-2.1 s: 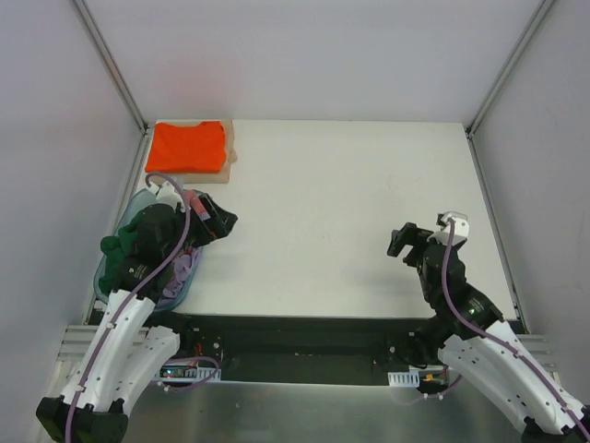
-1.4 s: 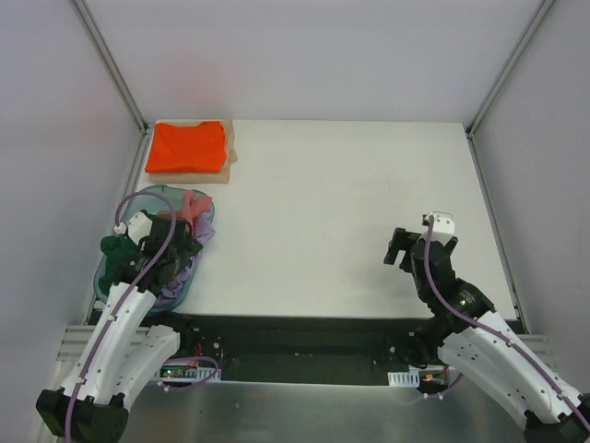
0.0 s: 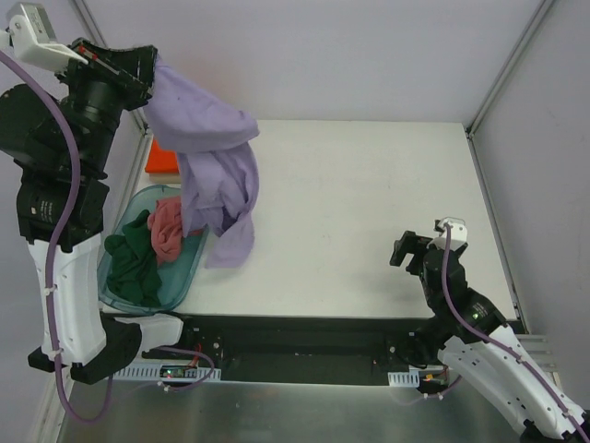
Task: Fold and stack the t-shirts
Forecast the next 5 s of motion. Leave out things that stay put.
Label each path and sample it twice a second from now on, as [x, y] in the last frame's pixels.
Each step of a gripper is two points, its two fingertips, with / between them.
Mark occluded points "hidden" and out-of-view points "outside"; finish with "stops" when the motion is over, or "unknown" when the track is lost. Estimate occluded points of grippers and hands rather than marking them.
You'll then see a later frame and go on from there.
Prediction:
purple t-shirt: [210, 166] [261, 155] [332, 176] [325, 195] [312, 213] [298, 232] [297, 232] [302, 216] [309, 204] [324, 177] [332, 130]
robot's left gripper: [154, 45]/[154, 45] [267, 41]/[267, 41] [363, 86]/[363, 86] [251, 195]/[252, 195] [246, 218]/[246, 218] [240, 216]/[240, 216] [234, 213]/[234, 213] [212, 164]/[213, 164] [166, 123]/[166, 123] [236, 62]/[236, 62] [221, 80]/[221, 80]
robot's right gripper: [398, 242]/[431, 248] [399, 241]/[432, 247] [399, 241]/[433, 247] [386, 251]/[419, 254] [374, 262]/[404, 259] [375, 252]/[393, 251] [384, 242]/[385, 242] [421, 206]/[421, 206] [462, 188]/[463, 188] [440, 127]/[441, 127] [463, 136]/[464, 136]

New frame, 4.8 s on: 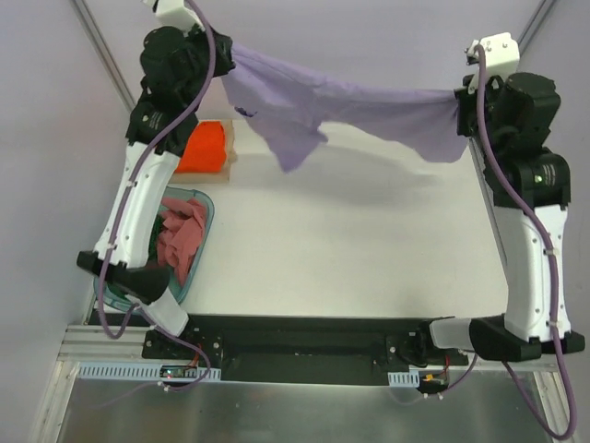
purple t-shirt: [336, 107] [324, 177] [319, 212] [320, 216] [321, 220] [323, 225] [324, 226] [325, 228] [325, 221] [327, 216] [327, 216]
robot's left gripper: [229, 37]/[229, 37] [237, 212]/[240, 212] [240, 222]/[269, 215] [263, 214]/[291, 207] [267, 230]/[293, 222] [268, 248]/[292, 239] [269, 207]/[296, 200] [262, 190]/[286, 180] [272, 169]/[294, 157] [275, 163]/[296, 151] [257, 212]/[286, 205]
robot's right gripper: [468, 100]/[468, 100] [424, 230]/[433, 224] [414, 228]/[449, 221] [378, 210]/[405, 221] [388, 231]/[411, 250] [401, 256]/[422, 278] [407, 227]/[434, 244] [395, 202]/[420, 216] [402, 200]/[425, 216] [406, 195]/[430, 210] [413, 225]/[439, 243]

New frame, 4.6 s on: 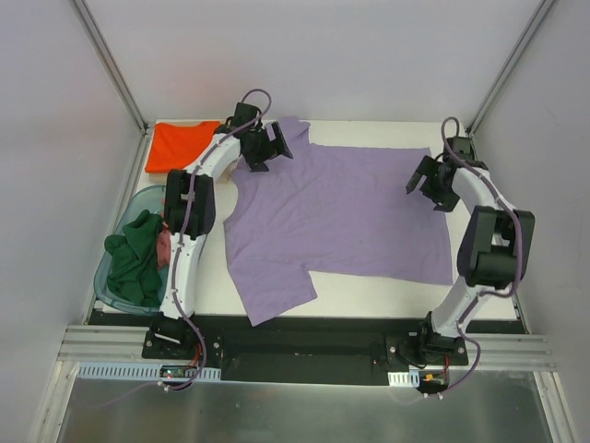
purple t-shirt: [327, 216] [327, 216] [327, 216] [327, 216] [327, 216] [328, 215] [329, 212] [330, 210] [331, 209] stops
robot's left gripper: [272, 168]/[293, 155] [251, 248]/[279, 241] [249, 315]/[270, 312] [247, 322]/[264, 319] [256, 317]/[259, 316] [266, 308]/[267, 308] [277, 284]/[277, 284] [275, 274]/[275, 274] [273, 272]/[273, 272] [271, 267]/[271, 267] [272, 245]/[272, 245]
robot's right gripper: [410, 193]/[435, 207] [410, 241]/[436, 258] [410, 238]/[437, 256] [411, 238]/[437, 256] [411, 238]/[437, 256] [412, 242]/[439, 260] [427, 266]/[449, 291] [433, 268]/[444, 287] [435, 265]/[442, 276] [434, 270]/[434, 270] [427, 262]/[428, 262]

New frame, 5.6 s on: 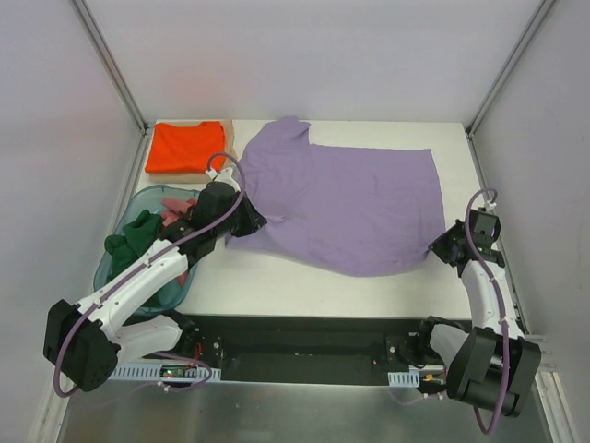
purple t-shirt: [335, 202] [334, 195] [334, 190] [334, 188] [334, 186] [334, 186] [333, 185] [333, 190] [337, 208] [335, 231] [330, 251]
robot's left gripper: [266, 220]/[266, 220] [260, 194]/[260, 194] [263, 176]/[263, 176] [262, 170]/[262, 170] [250, 167]/[258, 165] [250, 171]/[275, 162] [255, 205]/[278, 195] [251, 209]/[275, 199] [252, 219]/[275, 208] [252, 278]/[276, 266] [234, 282]/[261, 273]
robot's right gripper: [432, 245]/[432, 246] [431, 232]/[431, 232] [429, 214]/[429, 214] [431, 212]/[431, 212] [428, 204]/[435, 211] [407, 197]/[432, 212] [383, 198]/[409, 208] [393, 194]/[421, 202] [393, 213]/[418, 226] [404, 263]/[431, 280] [357, 250]/[385, 250]

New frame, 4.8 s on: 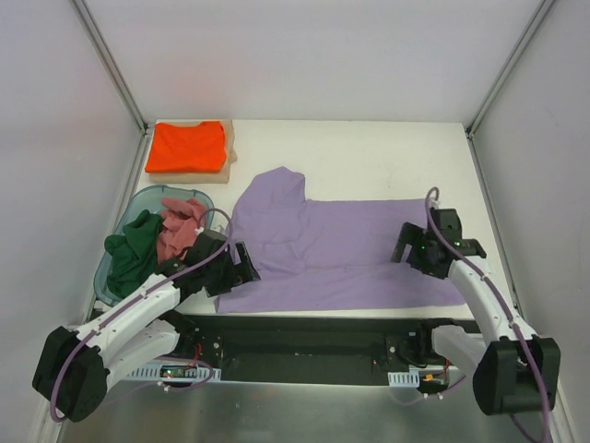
robot's left gripper: [232, 287]/[259, 277] [246, 285]/[269, 279] [242, 293]/[266, 286] stops
robot's right gripper: [393, 259]/[422, 270] [288, 245]/[309, 235] [276, 253]/[292, 242] [280, 256]/[294, 245] [277, 261]/[282, 257] [282, 255]/[286, 251] [291, 246]/[291, 246] [283, 249]/[294, 241] [280, 254]/[287, 248] [295, 243]/[295, 242] [298, 239]/[318, 225]

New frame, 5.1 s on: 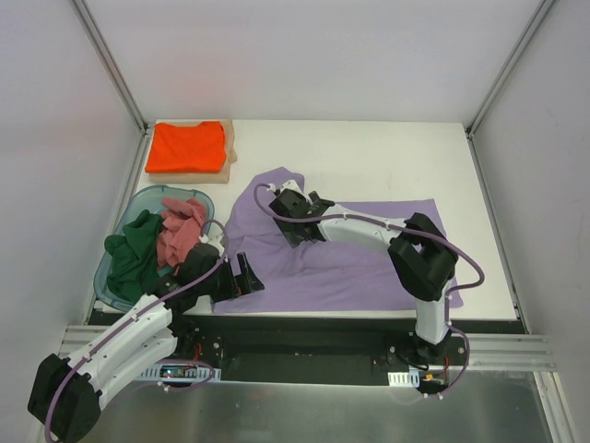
robot's left gripper: [238, 294]/[262, 287] [240, 264]/[266, 259] [258, 168]/[287, 165] [269, 158]/[294, 160] [274, 168]/[287, 168] [278, 173]/[278, 173] [275, 171]/[275, 171] [273, 178]/[273, 178] stops
robot's right gripper: [300, 235]/[323, 221] [361, 205]/[394, 206] [397, 219]/[431, 225] [403, 229]/[437, 235] [403, 229]/[437, 235] [405, 231]/[438, 237] [416, 197]/[445, 208] [419, 191]/[441, 198] [424, 195]/[438, 201] [424, 198]/[436, 202] [429, 203]/[429, 203]

